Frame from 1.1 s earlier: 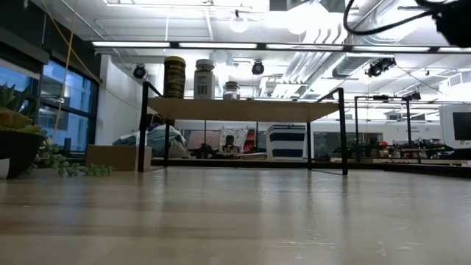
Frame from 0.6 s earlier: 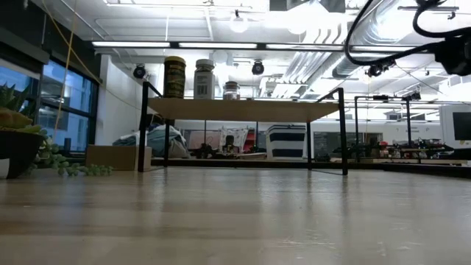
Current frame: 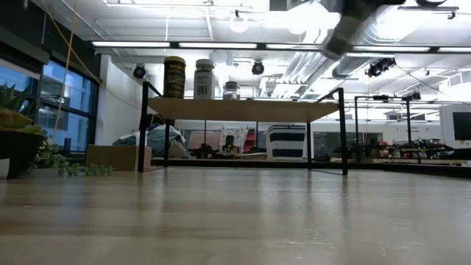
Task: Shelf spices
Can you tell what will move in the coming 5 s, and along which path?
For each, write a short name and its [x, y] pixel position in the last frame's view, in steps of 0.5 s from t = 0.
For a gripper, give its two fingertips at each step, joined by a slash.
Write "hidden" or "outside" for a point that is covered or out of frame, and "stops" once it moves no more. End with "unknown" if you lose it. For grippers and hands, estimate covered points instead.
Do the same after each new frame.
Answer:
black-capped spice bottle: [343, 35] [309, 61] [280, 82] [273, 82] [272, 82] [272, 82] [269, 82] stops
robot's left gripper: outside outside outside outside outside outside outside [143, 7]/outside [137, 43]/[132, 13] [129, 61]/[126, 54] [129, 52]/[129, 52]
robot's right gripper: [350, 22]/[362, 33] [279, 50]/[286, 54] [276, 76]/[284, 79] [261, 69]/[270, 73] [297, 45]/[301, 46] [298, 75]/[298, 75] [281, 77]/[281, 77] [283, 66]/[283, 66] [296, 28]/[296, 28] [295, 24]/[295, 24] [300, 62]/[300, 62]

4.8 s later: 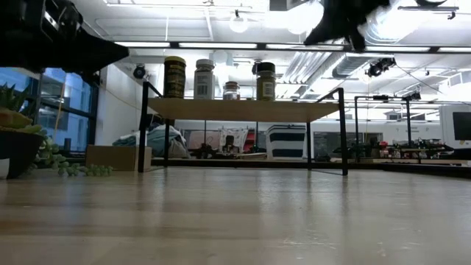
robot's left gripper: [127, 51]/[127, 50] [133, 56]/[133, 56] [136, 62]/[136, 62] [137, 63]/[137, 63] [130, 103]/[130, 103] [130, 86]/[130, 86] [126, 68]/[126, 68] stops
robot's right gripper: [303, 42]/[303, 42] [302, 81]/[302, 81] [310, 74]/[310, 74] [331, 86]/[331, 86] [363, 164]/[363, 164] [366, 138]/[366, 138] [365, 66]/[365, 66] [366, 69]/[366, 69] stops

